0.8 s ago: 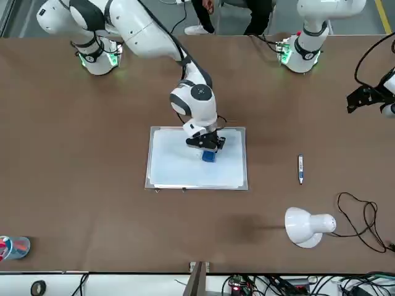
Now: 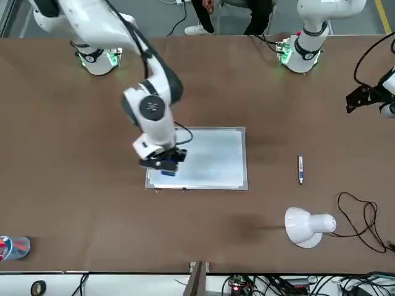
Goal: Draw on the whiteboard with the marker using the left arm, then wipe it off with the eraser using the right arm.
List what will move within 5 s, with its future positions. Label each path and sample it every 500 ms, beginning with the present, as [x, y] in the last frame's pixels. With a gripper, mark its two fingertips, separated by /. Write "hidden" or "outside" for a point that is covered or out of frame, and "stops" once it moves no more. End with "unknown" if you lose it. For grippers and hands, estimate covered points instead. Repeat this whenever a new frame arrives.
blue eraser: [169, 167] [142, 160] [103, 169] [68, 169] [61, 163] [59, 163] [64, 166] [68, 166] stops
left gripper: [162, 165]/[177, 167] [135, 160]/[150, 160] [96, 170]/[112, 168] [61, 168]/[77, 165] [54, 162]/[69, 160] [52, 162]/[68, 162] [57, 165]/[72, 164] [60, 165]/[76, 165] [63, 164]/[76, 164] [65, 163]/[76, 164] [67, 163]/[77, 163]

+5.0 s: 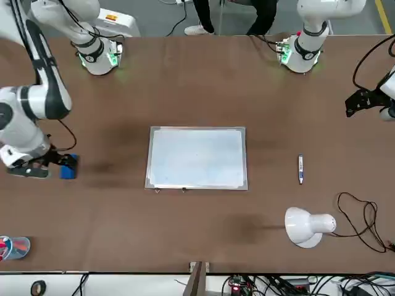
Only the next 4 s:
left gripper: [67, 163]/[77, 163] [42, 159]/[49, 161] [22, 155]/[27, 156] [18, 142]/[24, 143] [14, 133]/[19, 133] [12, 128]/[18, 128] [16, 126]/[21, 125] [20, 125]/[25, 124] [21, 123]/[26, 122]

